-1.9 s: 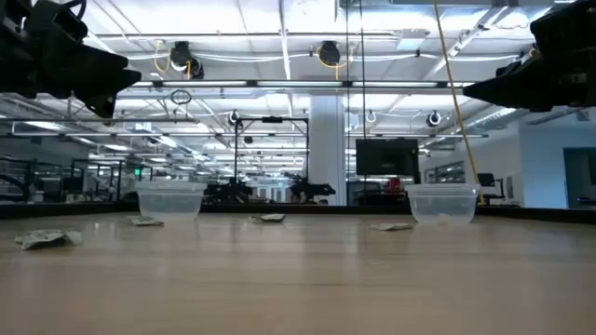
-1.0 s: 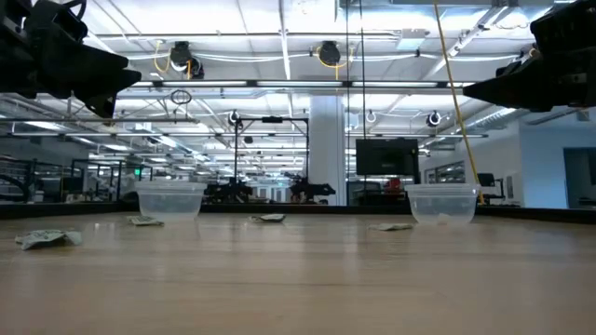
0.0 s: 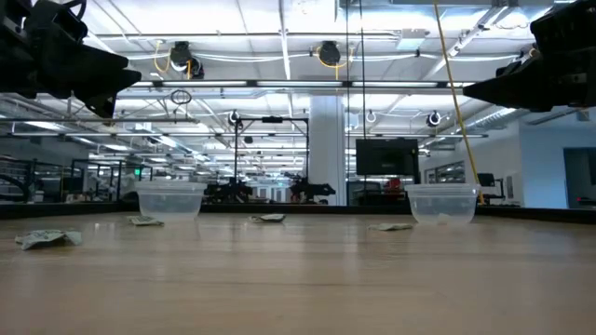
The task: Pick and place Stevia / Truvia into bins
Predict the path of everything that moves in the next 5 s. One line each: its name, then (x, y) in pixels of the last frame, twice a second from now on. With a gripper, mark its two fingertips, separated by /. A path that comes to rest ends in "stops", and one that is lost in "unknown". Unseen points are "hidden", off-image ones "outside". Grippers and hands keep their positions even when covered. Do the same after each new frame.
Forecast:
robot's left gripper: (141, 76)/(129, 64) (141, 76)/(129, 64) (141, 76)/(129, 64) (141, 76)/(129, 64) (141, 62)/(129, 48) (141, 55)/(129, 39) (143, 56)/(132, 40) (156, 64)/(153, 51) (182, 69)/(184, 61) (227, 135)/(232, 130) (276, 185)/(284, 184)
robot's right gripper: (474, 102)/(474, 102) (474, 102)/(474, 102) (474, 102)/(474, 102) (474, 102)/(474, 102) (474, 102)/(474, 102) (474, 102)/(474, 102) (474, 102)/(474, 102) (474, 102)/(474, 102) (473, 99)/(473, 99) (468, 62)/(468, 62) (468, 62)/(468, 62)

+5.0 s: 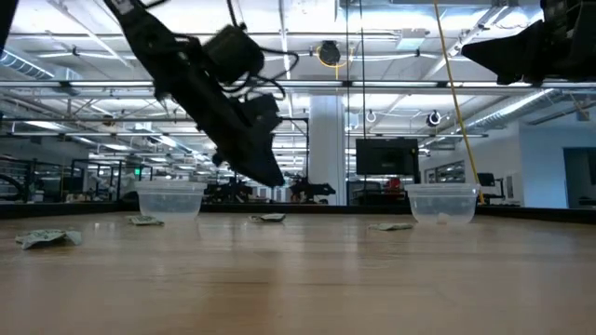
green and white sweetener packet: (268, 218) (264, 195) (259, 173) (204, 172) (169, 189) (166, 207) (169, 212) stops
robot's left gripper: (276, 185)/(284, 184) (269, 215)/(277, 215) (273, 185)/(273, 185) (200, 147)/(200, 147) (175, 190)/(175, 190) (181, 203)/(181, 203) (184, 204)/(188, 205) (202, 154)/(208, 153) (229, 113)/(234, 110) stops
robot's right gripper: (468, 62)/(468, 62) (468, 64)/(468, 64) (468, 68)/(468, 68) (468, 72)/(468, 72) (468, 72)/(468, 72) (468, 71)/(468, 71) (468, 71)/(468, 72) (467, 91)/(462, 95) (427, 109)/(419, 111) (407, 196)/(400, 194) (400, 226)/(396, 222)

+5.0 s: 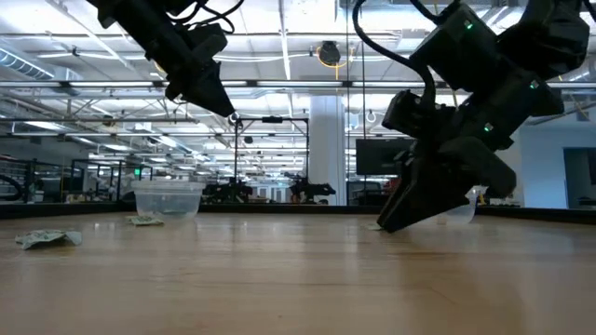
pale sweetener packet: (391, 227) (389, 225) (394, 227) (395, 227) (396, 225) (388, 163) (421, 171) (445, 199) (450, 211) stops
robot's left gripper: (229, 113)/(233, 111) (229, 114)/(233, 111) (229, 114)/(233, 111) (229, 113)/(233, 111) (229, 113)/(234, 111) (229, 113)/(233, 111) (229, 114)/(233, 111) (233, 110)/(237, 107) (233, 109)/(238, 107) (228, 103)/(228, 98) (163, 178)/(162, 179)
robot's right gripper: (400, 226)/(396, 222) (400, 228)/(399, 228) (388, 192)/(388, 192) (399, 216)/(395, 213) (398, 222)/(396, 221) (384, 150)/(384, 150) (421, 143)/(421, 143) (443, 179)/(443, 179) (435, 180)/(437, 179) (401, 127)/(402, 129) (401, 121)/(402, 124)

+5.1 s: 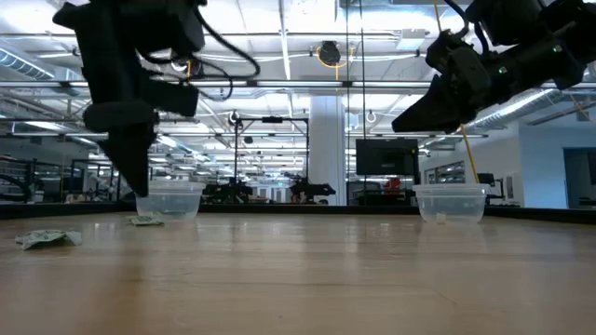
green and white sweetener packet: (145, 221) (146, 221) (149, 221) (185, 150) (173, 189) (172, 203) (171, 206) stops
robot's left gripper: (147, 194)/(147, 196) (149, 221)/(148, 225) (148, 232)/(148, 232) (197, 144)/(197, 144) (174, 191)/(174, 191) (176, 197)/(176, 197) (178, 193)/(178, 196) (229, 123)/(230, 124) (276, 91)/(279, 91) (274, 97)/(277, 98) (273, 98)/(276, 98)
robot's right gripper: (400, 119)/(400, 122) (397, 114)/(398, 117) (395, 109)/(395, 112) (394, 106)/(394, 109) (394, 106)/(394, 109) (392, 103)/(393, 106) (394, 104)/(394, 107) (407, 67)/(399, 75) (476, 149)/(457, 153) outside outside

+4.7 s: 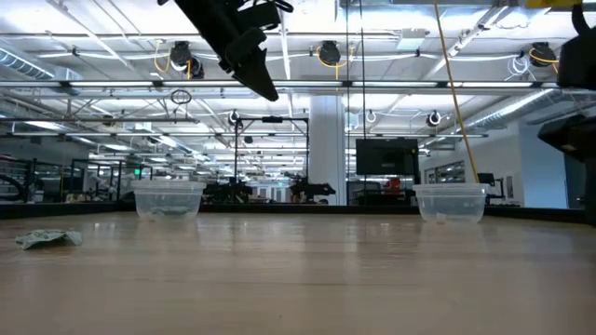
crumpled green and white sweetener packet: (48, 239) (48, 239) (48, 239) (48, 239) (48, 239) (48, 239) (48, 239) (48, 239) (49, 239) (54, 238) (89, 220)
pale sweetener packet: hidden hidden (538, 215) (447, 157) (455, 184) (449, 208) stops
robot's left gripper: (273, 98)/(276, 98) (273, 97)/(276, 98) (273, 97)/(276, 98) (273, 97)/(276, 98) (273, 97)/(276, 98) (253, 102)/(247, 95) (111, 167)/(87, 159) (86, 214)/(59, 210) (82, 228)/(55, 229) (76, 246)/(46, 249) (109, 221)/(107, 221)
robot's right gripper: outside outside/(594, 222) (509, 189)/(508, 188) (453, 148)/(453, 147) (452, 164)/(453, 161) (407, 136)/(410, 135) (400, 125)/(401, 122) (363, 71)/(367, 70) (362, 69)/(367, 67) (364, 75)/(368, 73) (367, 87)/(372, 85)

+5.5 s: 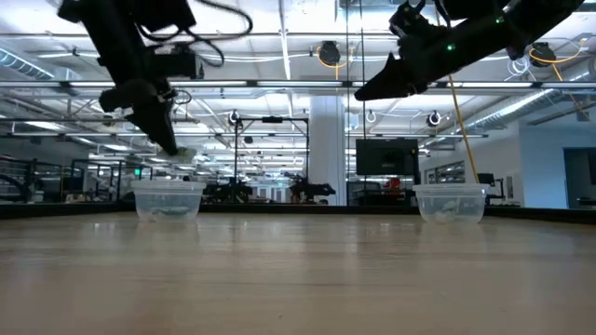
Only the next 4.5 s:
crumpled green and white sweetener packet: (178, 155) (174, 181) (170, 202) stops
robot's left gripper: (178, 151)/(177, 151) (171, 194)/(171, 195) (176, 186)/(174, 190) (209, 135)/(207, 139) (262, 85)/(262, 87) (262, 86)/(263, 87) (268, 80)/(270, 81) stops
robot's right gripper: (365, 94)/(367, 95) (374, 113)/(374, 114) (377, 106)/(375, 107) (426, 70)/(421, 75) outside outside outside outside outside (576, 146)/(576, 146)

